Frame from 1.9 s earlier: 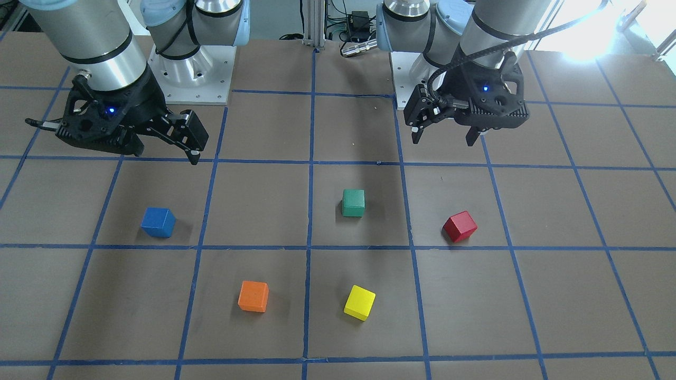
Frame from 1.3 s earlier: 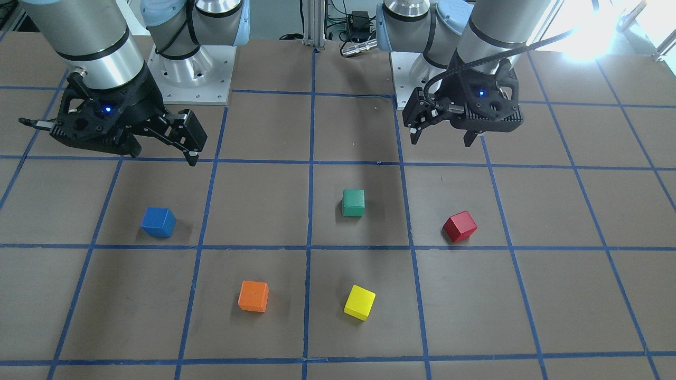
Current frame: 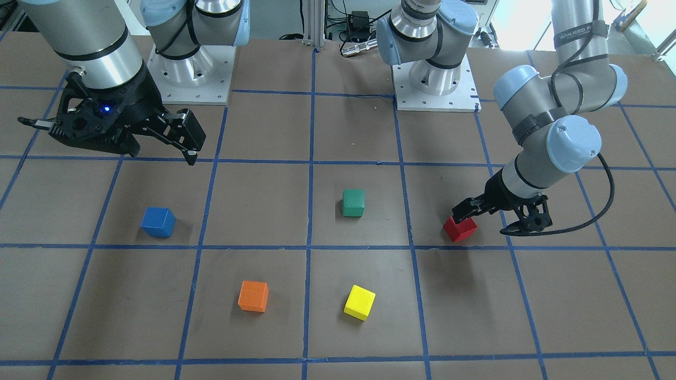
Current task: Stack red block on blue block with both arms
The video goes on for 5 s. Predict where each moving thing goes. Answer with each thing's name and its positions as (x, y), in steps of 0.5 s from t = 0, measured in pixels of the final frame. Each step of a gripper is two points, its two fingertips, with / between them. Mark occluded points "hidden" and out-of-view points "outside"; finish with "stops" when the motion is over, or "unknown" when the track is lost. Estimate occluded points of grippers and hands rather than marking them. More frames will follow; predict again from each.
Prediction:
red block: (459, 227) (459, 227) (454, 229) (448, 232) (406, 228) (330, 219) (282, 215) (280, 220) stops
robot's left gripper: (487, 212)/(455, 220) (472, 222)/(442, 230) (473, 225)/(449, 231) (469, 231)/(448, 235) (405, 223)/(381, 225) (315, 207)/(291, 209) (296, 216)/(273, 218) (296, 213)/(265, 216) (343, 215)/(302, 219) (442, 212)/(398, 217) (462, 178)/(416, 181)
robot's right gripper: (192, 161)/(140, 153) (192, 161)/(140, 153) (192, 160)/(140, 153) (191, 160)/(139, 153) (189, 160)/(137, 152) (185, 160)/(132, 152) (183, 160)/(131, 152) (182, 160)/(129, 151) (192, 159)/(141, 150) (243, 163)/(197, 156) (298, 192)/(258, 187)

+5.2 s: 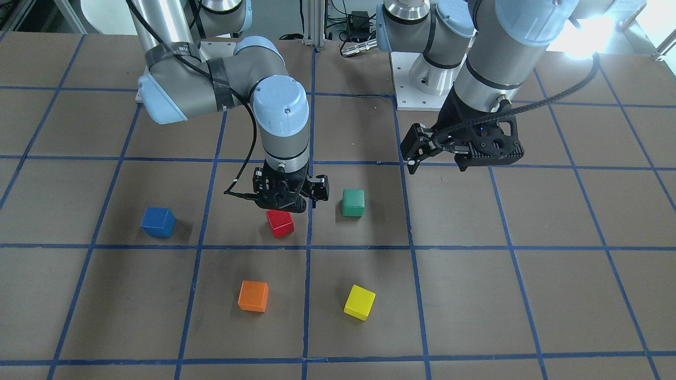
red block: (280, 221) (280, 221) (280, 221) (280, 221) (249, 214) (210, 207) (176, 207) (144, 212) (141, 214) (145, 215) (148, 215)
robot's right gripper: (312, 204)/(273, 199) (311, 210)/(273, 212) (304, 210)/(266, 218) (299, 210)/(265, 217) (286, 216)/(264, 220) (239, 206)/(215, 207) (164, 199)/(138, 195) (150, 208)/(125, 205) (157, 209)/(133, 206) stops

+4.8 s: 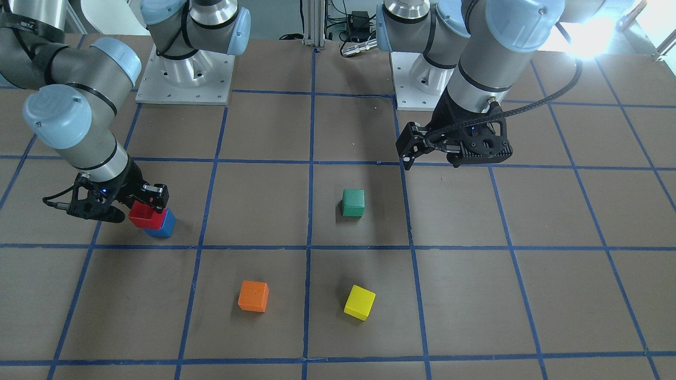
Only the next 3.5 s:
robot's left gripper: (451, 164)/(407, 166) (452, 164)/(408, 166) (452, 164)/(408, 166) (453, 163)/(409, 166) (455, 159)/(409, 161) (467, 162)/(420, 165) (465, 174)/(416, 173) (457, 177)/(408, 174)
robot's right gripper: (160, 210)/(137, 207) (162, 211)/(137, 208) (160, 213)/(129, 209) (159, 203)/(118, 198) (164, 156)/(115, 151) (182, 152)/(135, 146) stops

